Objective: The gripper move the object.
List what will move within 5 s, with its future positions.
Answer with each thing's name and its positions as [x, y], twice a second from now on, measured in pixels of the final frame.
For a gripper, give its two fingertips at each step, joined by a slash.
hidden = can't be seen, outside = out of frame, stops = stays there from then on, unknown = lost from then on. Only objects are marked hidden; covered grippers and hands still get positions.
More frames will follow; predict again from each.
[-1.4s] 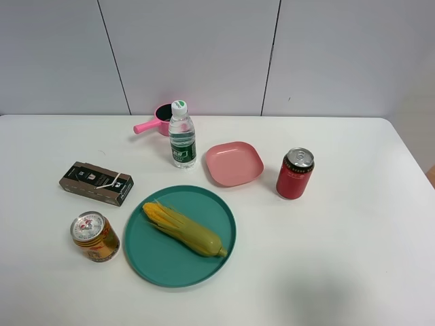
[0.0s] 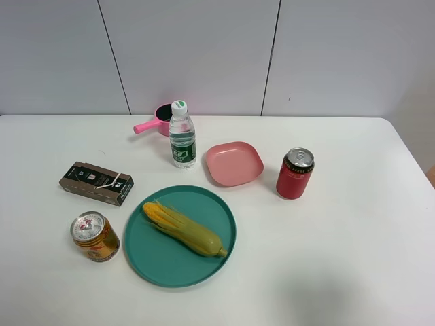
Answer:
clear water bottle with green label: [182, 138] [182, 138] [182, 138] [182, 138] [183, 138] [184, 137] [186, 137] [190, 140] [193, 138] [210, 126] [227, 114]
black robot gripper: outside outside [162, 149]/[144, 129] [181, 144]/[160, 126] [197, 141]/[173, 123] [202, 140]/[177, 123] [207, 139]/[181, 123] [205, 142]/[182, 130] [205, 138]/[185, 129] [225, 128]/[203, 115] [245, 118]/[220, 102]

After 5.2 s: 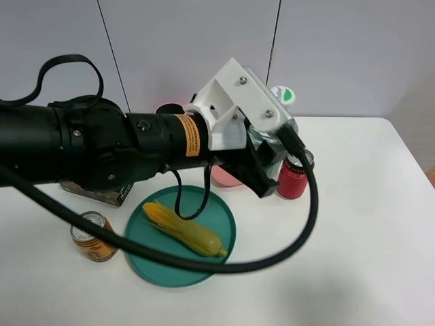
clear water bottle with green label: [269, 139] [289, 166] [309, 192] [326, 194] [337, 190] [337, 195] [333, 203] [330, 204] [323, 206] [320, 205] [324, 205]
black robot gripper: [285, 149]/[260, 126] [305, 176]/[283, 152] [325, 202]/[306, 178] [341, 205]/[323, 181] [352, 201]/[335, 177] [352, 207]/[335, 182] [347, 215]/[331, 191] [343, 216]/[327, 192] [338, 218]/[322, 194] stops

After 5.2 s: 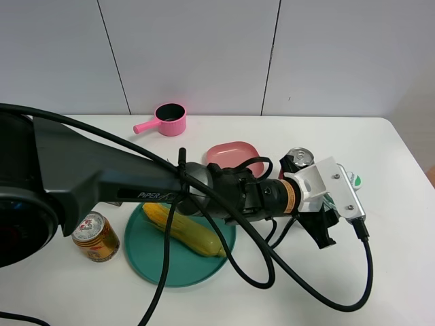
black robot gripper: [338, 217]/[322, 193] [346, 217]/[320, 181] [352, 199]/[321, 162] [354, 178]/[318, 140] [271, 84]/[239, 60] [86, 14]/[60, 1] outside outside outside outside outside

